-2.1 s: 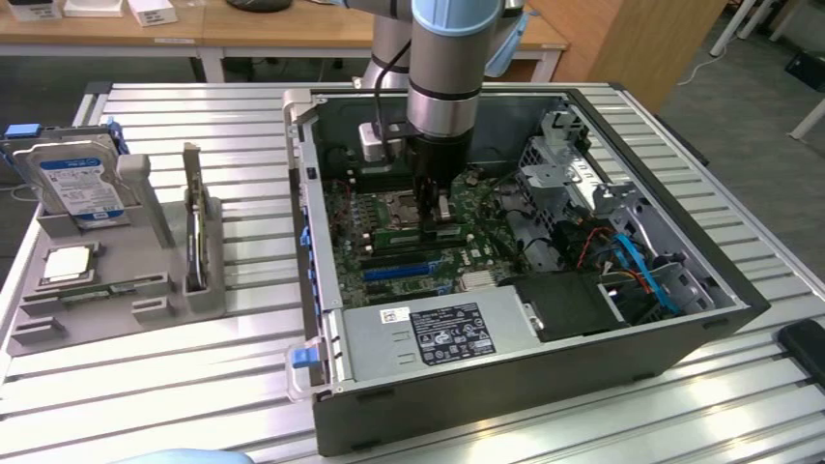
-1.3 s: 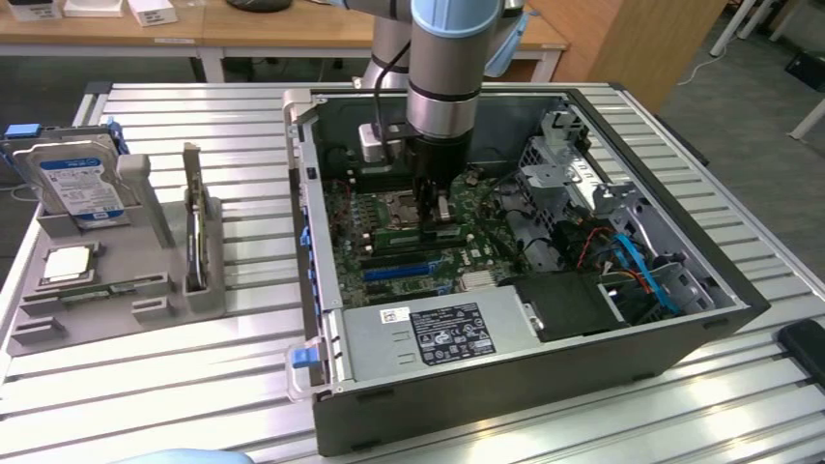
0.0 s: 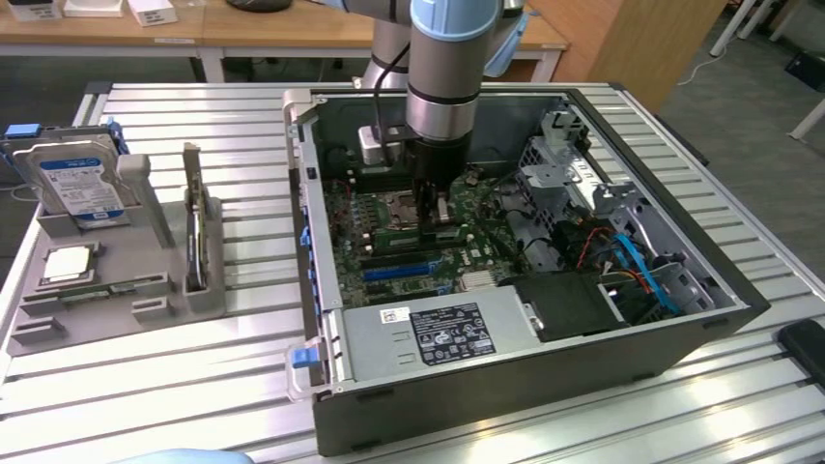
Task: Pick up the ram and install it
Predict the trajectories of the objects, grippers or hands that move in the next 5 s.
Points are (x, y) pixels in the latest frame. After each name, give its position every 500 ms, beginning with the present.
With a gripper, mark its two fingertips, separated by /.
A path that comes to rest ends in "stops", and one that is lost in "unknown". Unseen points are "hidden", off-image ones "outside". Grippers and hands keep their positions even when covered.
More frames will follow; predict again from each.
gripper: (421, 238)/(422, 240) (421, 239)/(422, 240) (420, 236)/(423, 243) (419, 233)/(424, 246) (419, 232)/(424, 247) (420, 231)/(425, 246) (420, 229)/(425, 244) (421, 226)/(426, 241) (423, 221)/(428, 236) (425, 216)/(430, 231) (428, 210)/(433, 225)

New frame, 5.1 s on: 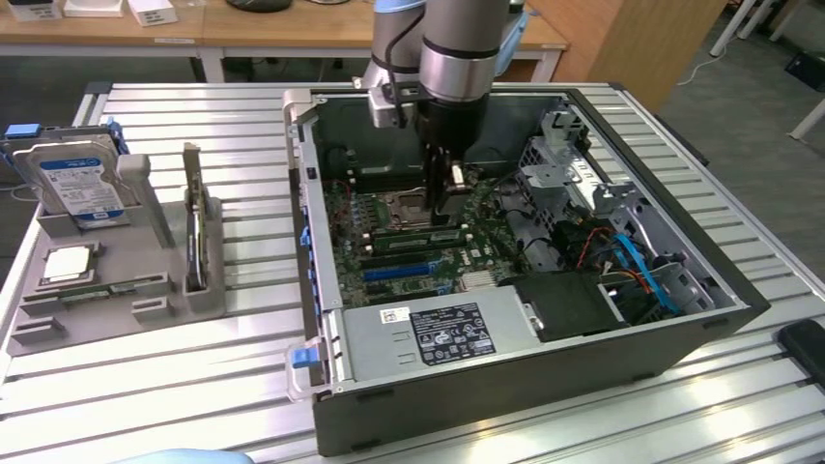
gripper: (428, 209)/(434, 223) (431, 203)/(437, 218) (432, 200)/(438, 215) (432, 200)/(438, 214) (432, 200)/(438, 214) (432, 201)/(438, 214) (435, 207)/(435, 208) (435, 207)/(435, 207) (438, 207)/(438, 207) (450, 206)/(450, 206) (463, 205)/(463, 205)

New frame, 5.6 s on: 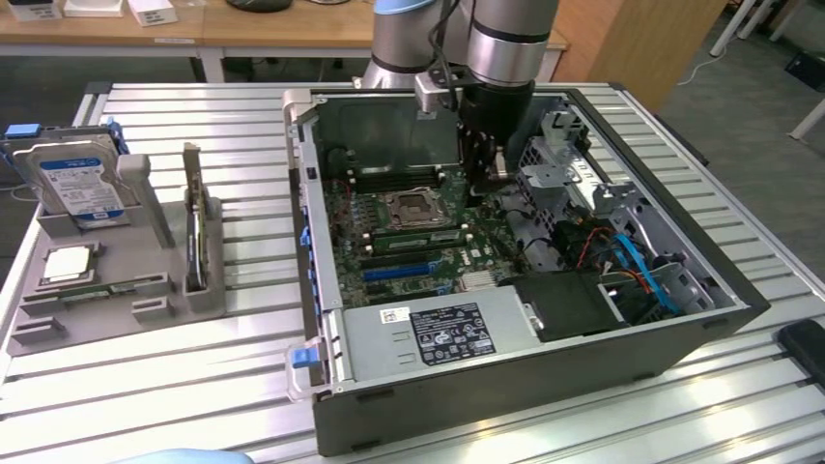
gripper: (466, 204)/(466, 204) (466, 207)/(466, 207) (465, 211)/(465, 211) (464, 215)/(464, 215) (463, 219)/(463, 219) (462, 222)/(462, 222) (460, 224)/(460, 224) stops

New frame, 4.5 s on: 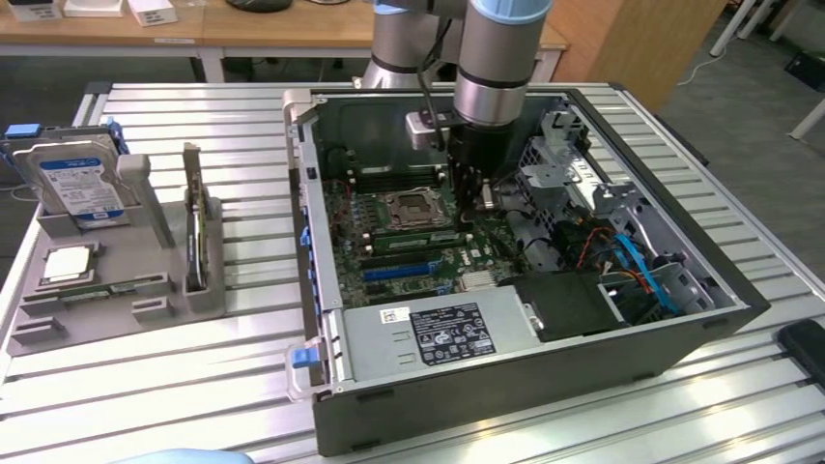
gripper: (458, 229)/(458, 229) (457, 230)/(457, 230) (457, 231)/(457, 231) (457, 231)/(457, 231) (458, 227)/(458, 227) (457, 225)/(457, 226) (452, 225)/(452, 225) (444, 226)/(444, 226) (434, 227)/(434, 227) (425, 228)/(425, 228) (417, 229)/(417, 229)

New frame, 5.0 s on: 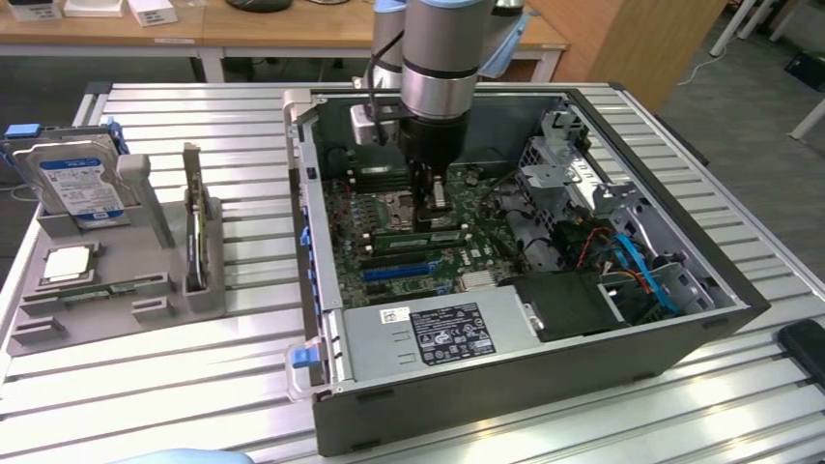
gripper: (417, 229)/(417, 229) (408, 230)/(408, 230) (401, 231)/(401, 231) (394, 231)/(394, 231) (393, 232)/(393, 232) (391, 234)/(391, 234) stops

